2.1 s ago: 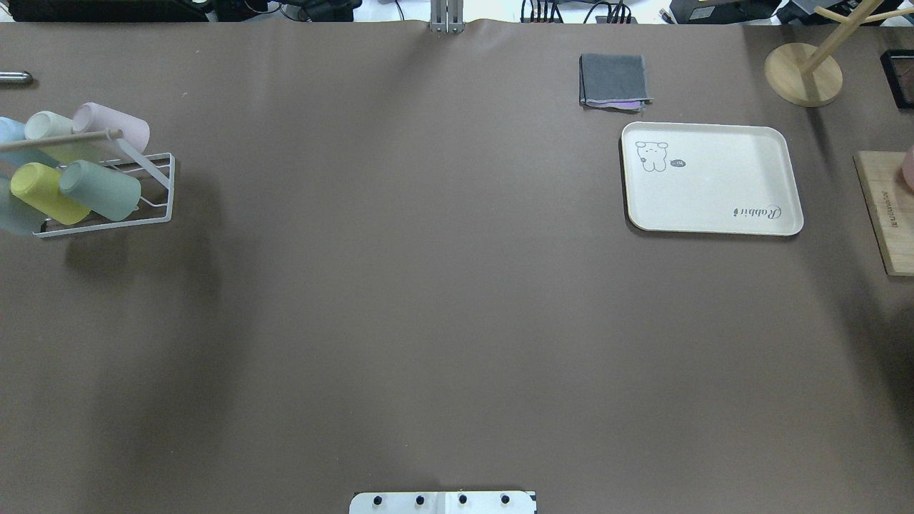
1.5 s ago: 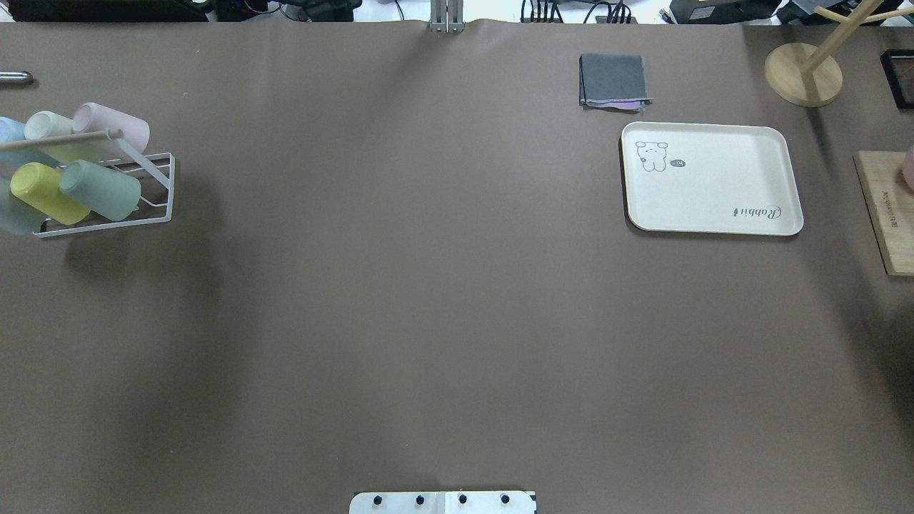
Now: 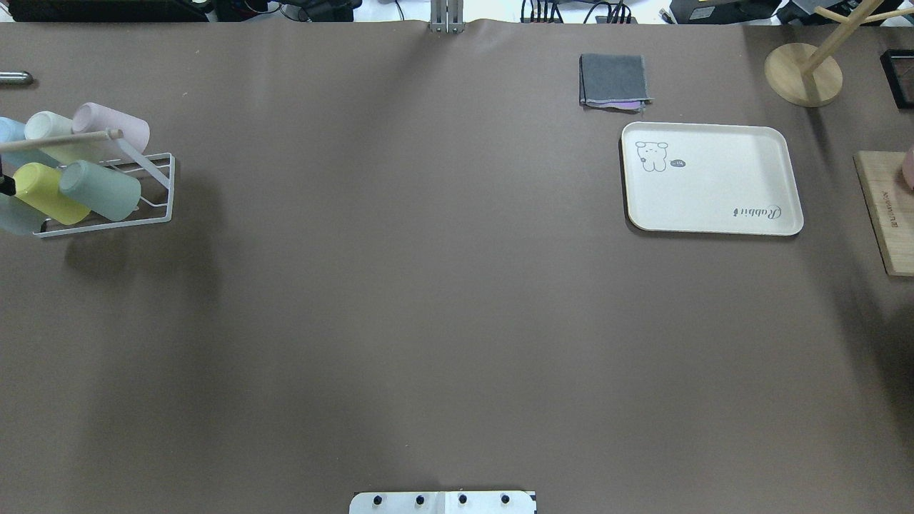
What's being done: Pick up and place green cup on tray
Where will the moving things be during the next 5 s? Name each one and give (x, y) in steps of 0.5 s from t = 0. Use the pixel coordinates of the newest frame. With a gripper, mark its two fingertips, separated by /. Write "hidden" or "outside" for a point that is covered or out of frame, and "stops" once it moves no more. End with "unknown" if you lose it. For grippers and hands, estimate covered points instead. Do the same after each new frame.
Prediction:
white rectangular tray: (711, 178) (711, 178) (711, 178) (711, 178) (711, 178) (711, 178) (711, 178) (710, 178) (699, 177) (682, 171) (643, 151)
robot's left gripper: outside/(9, 190) (16, 249)/(86, 231) (75, 285)/(142, 269) (90, 299)/(157, 284) (97, 300)/(163, 281) (122, 297)/(187, 298) (77, 275)/(137, 305) (81, 242)/(114, 297) (163, 251)/(161, 308) (190, 245)/(163, 295) (181, 238)/(147, 279)
robot's right gripper: outside (865, 190)/outside (814, 194)/(863, 197) (788, 197)/(832, 198) (786, 204)/(823, 205) (790, 207)/(817, 207) (795, 207)/(808, 208) (797, 207)/(806, 207) (797, 202)/(799, 202) (777, 188)/(779, 188) (758, 173)/(760, 173)

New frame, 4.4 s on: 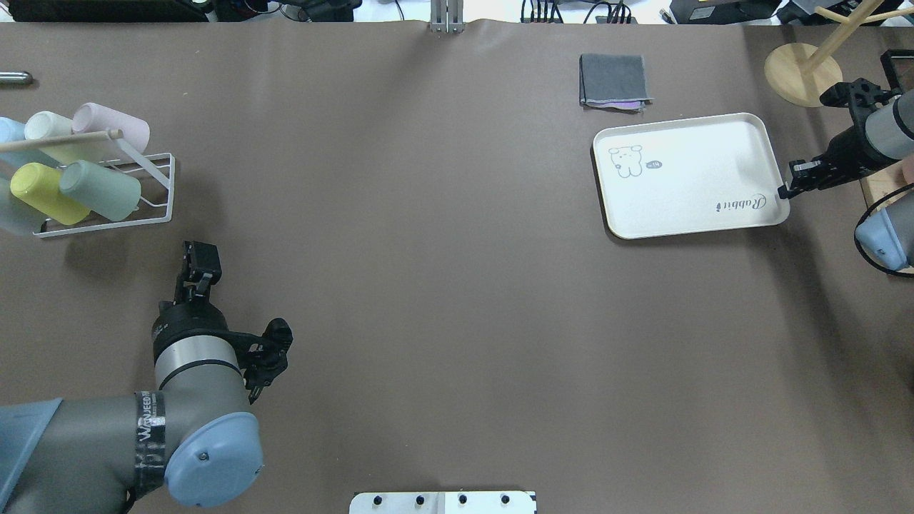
white rectangular tray: (691, 176) (652, 156) (613, 136) (564, 147) (513, 165) (465, 182) (452, 192) (442, 201) (446, 209) (448, 218) (450, 224)
robot's left gripper: (190, 246)/(167, 299) (181, 241)/(149, 284) (177, 235)/(140, 272) (168, 242)/(130, 271) (154, 237)/(115, 263) (134, 230)/(94, 257) (132, 222)/(93, 249) (131, 211)/(91, 238) (128, 198)/(88, 226) (141, 183)/(101, 210) (143, 177)/(104, 203)
robot's right gripper: (782, 192)/(784, 192) (763, 177)/(765, 177) (715, 162)/(717, 162) (648, 166)/(650, 167) (587, 187)/(589, 187) (555, 214)/(557, 215) (534, 228)/(536, 229) (531, 235)/(533, 236) (538, 241)/(540, 242) (540, 251)/(542, 252) (541, 255)/(543, 256)

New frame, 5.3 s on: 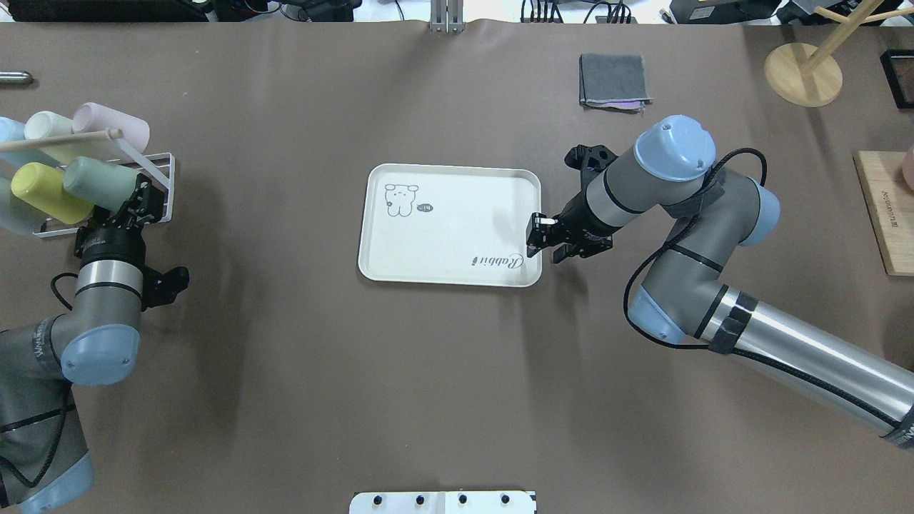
green cup: (103, 184) (99, 186) (97, 187) (97, 187) (97, 186) (99, 186) (99, 184) (98, 181) (95, 178) (88, 178) (84, 176)
robot's left gripper: (144, 178)/(105, 202) (136, 178)/(97, 203) (129, 180)/(92, 204) (131, 180)/(94, 204) (129, 176)/(93, 200) (137, 173)/(101, 197) (136, 173)/(102, 194) (136, 170)/(102, 191) (134, 169)/(100, 189) (126, 168)/(92, 188) (127, 164)/(92, 183)
robot's right gripper: (534, 253)/(553, 257) (547, 210)/(592, 224) (591, 195)/(642, 205) (666, 201)/(722, 187) (709, 192)/(764, 171) (717, 179)/(773, 161) (753, 163)/(810, 144) (799, 149)/(857, 128) (891, 158)/outside outside outside

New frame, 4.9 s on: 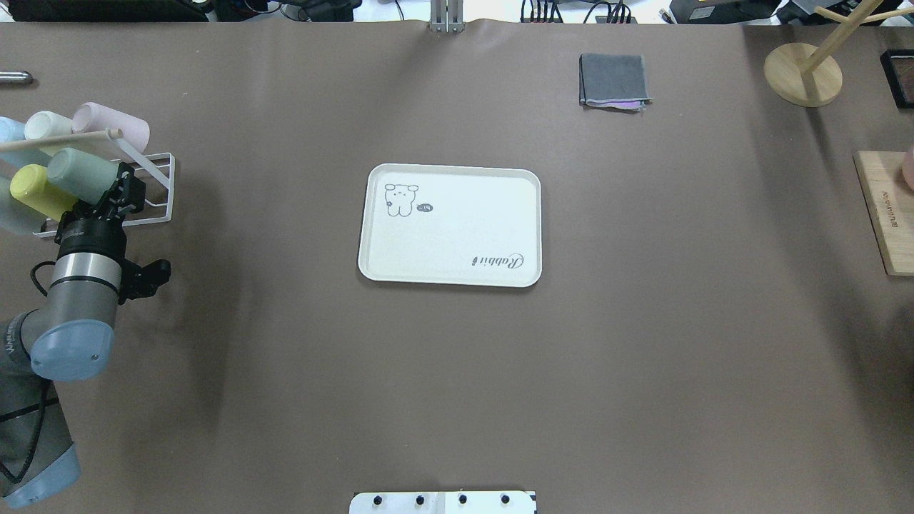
green cup: (86, 177) (75, 173) (52, 172) (44, 163) (40, 147) (41, 144) (45, 145) (48, 145) (77, 152) (122, 165) (167, 182)
robot's left gripper: (127, 165)/(92, 184) (119, 163)/(83, 182) (96, 164)/(59, 184) (92, 156)/(53, 175) (88, 141)/(49, 160) (87, 132)/(53, 152) (90, 133)/(69, 159) (95, 128)/(81, 157) (125, 136)/(119, 168) (156, 144)/(155, 178) (204, 162)/(212, 198)

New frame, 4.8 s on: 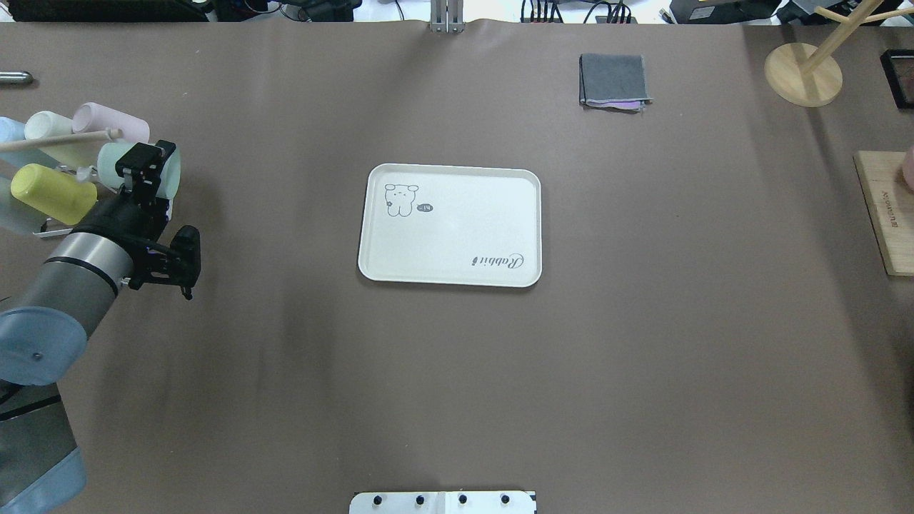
green cup: (140, 170) (202, 202) (255, 243) (328, 235) (392, 227) (413, 216) (435, 205) (443, 195) stops
robot's left gripper: (178, 148)/(182, 183) (239, 203)/(255, 238) (255, 217)/(286, 248) (319, 209)/(353, 237) (391, 201)/(424, 228) (418, 190)/(451, 216) (428, 181)/(461, 206) (433, 174)/(465, 199) stops

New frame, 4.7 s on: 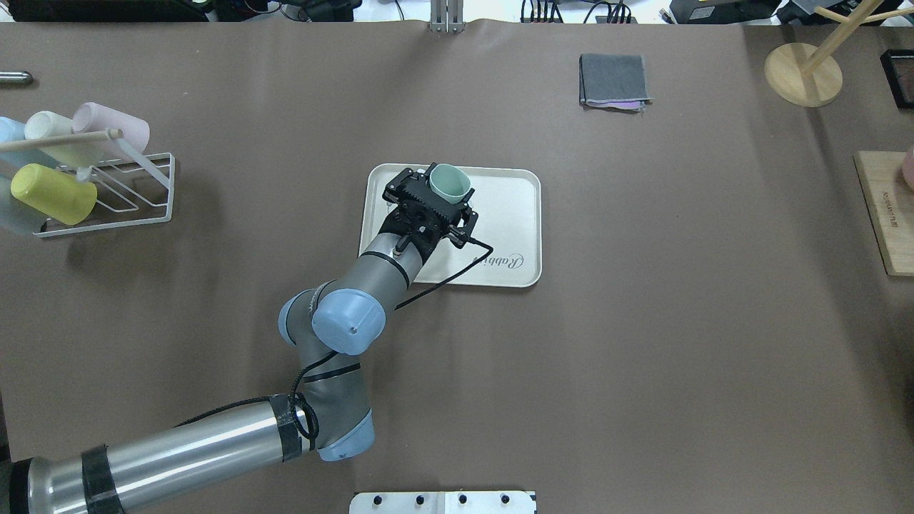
robot's left gripper: (435, 168)/(469, 191) (431, 173)/(465, 195) (427, 176)/(461, 198) (425, 176)/(461, 200) (425, 176)/(463, 200) (424, 176)/(463, 201) (424, 174)/(466, 201) (419, 153)/(464, 182) (401, 115)/(448, 146) (322, 48)/(373, 80) outside/(197, 21)

